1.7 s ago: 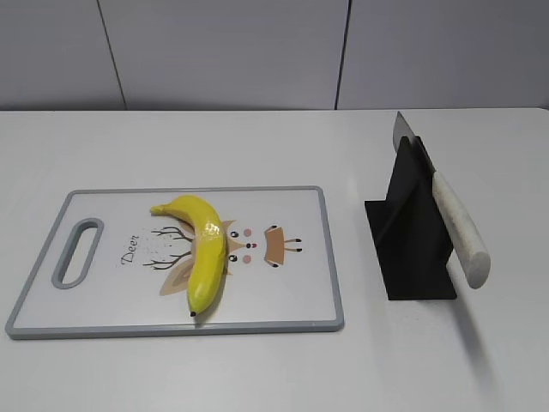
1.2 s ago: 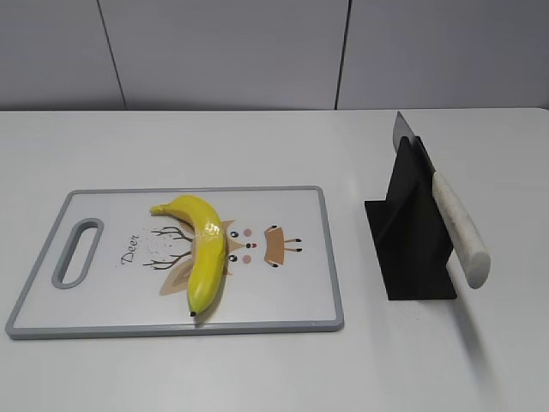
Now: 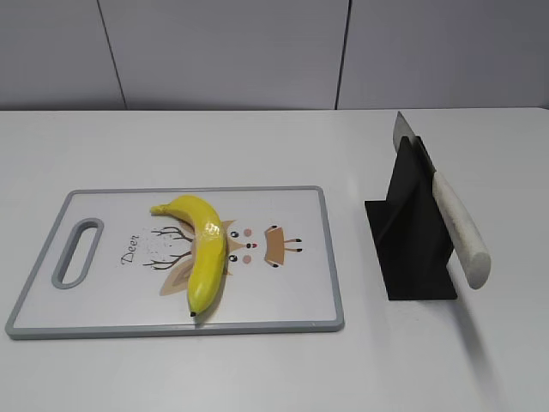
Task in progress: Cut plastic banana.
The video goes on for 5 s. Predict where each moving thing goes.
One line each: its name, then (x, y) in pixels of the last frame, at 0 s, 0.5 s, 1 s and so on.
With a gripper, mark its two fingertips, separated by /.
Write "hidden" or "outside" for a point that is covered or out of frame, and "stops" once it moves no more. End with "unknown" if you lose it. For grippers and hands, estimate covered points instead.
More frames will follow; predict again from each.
white-handled kitchen knife: (441, 197) (441, 197) (441, 197) (441, 197) (441, 197) (441, 197) (441, 197) (451, 183) (424, 149) (392, 113) (359, 76)
robot's right gripper: outside outside outside (469, 192)/(533, 185) (438, 240)/(495, 237) (429, 258)/(482, 256) (444, 264)/(462, 264) (454, 254)/(472, 254) (483, 203)/(502, 202) (490, 144)/(506, 137) (435, 117)/(444, 107)

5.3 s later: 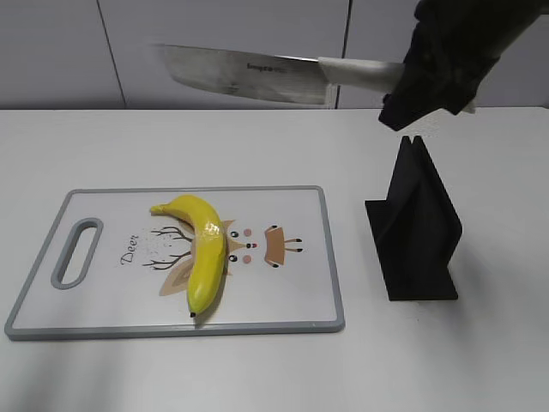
white-handled kitchen knife: (305, 80) (259, 117) (242, 134) (241, 163) (241, 192) (240, 221) (239, 175) (234, 143) (239, 157) (247, 160) (260, 101)
robot's left gripper: outside (74, 25)/(86, 90) (131, 110)/(129, 161) (135, 147)/(135, 150) (156, 200)/(156, 201) (160, 246)/(160, 246) (144, 198)/(144, 198) (126, 158)/(126, 158) (139, 124)/(143, 153) (105, 77)/(138, 119) outside
robot's right gripper: (392, 121)/(395, 110) (353, 150)/(352, 138) (333, 161)/(330, 151) (327, 162)/(325, 151) (322, 205)/(320, 195) (316, 242)/(314, 233) (318, 198)/(316, 188) (320, 164)/(318, 153) (323, 164)/(321, 153) (322, 164)/(322, 154) (311, 120)/(318, 114)

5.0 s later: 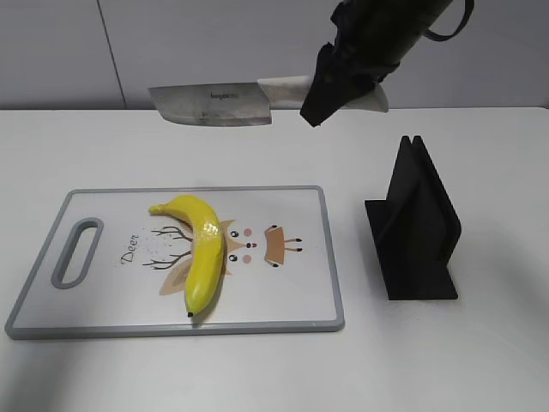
white-handled kitchen knife: (260, 101) (318, 122) (376, 135) (432, 134) (489, 134) (462, 165) (446, 194) (443, 201) stops
robot's right gripper: (311, 120)/(318, 114) (329, 139)/(341, 135) (394, 186)/(409, 183) (477, 184)/(496, 182) (502, 169)/(522, 169) (465, 198)/(483, 198) (439, 213)/(469, 213) (422, 215)/(495, 213) (482, 178)/outside outside outside

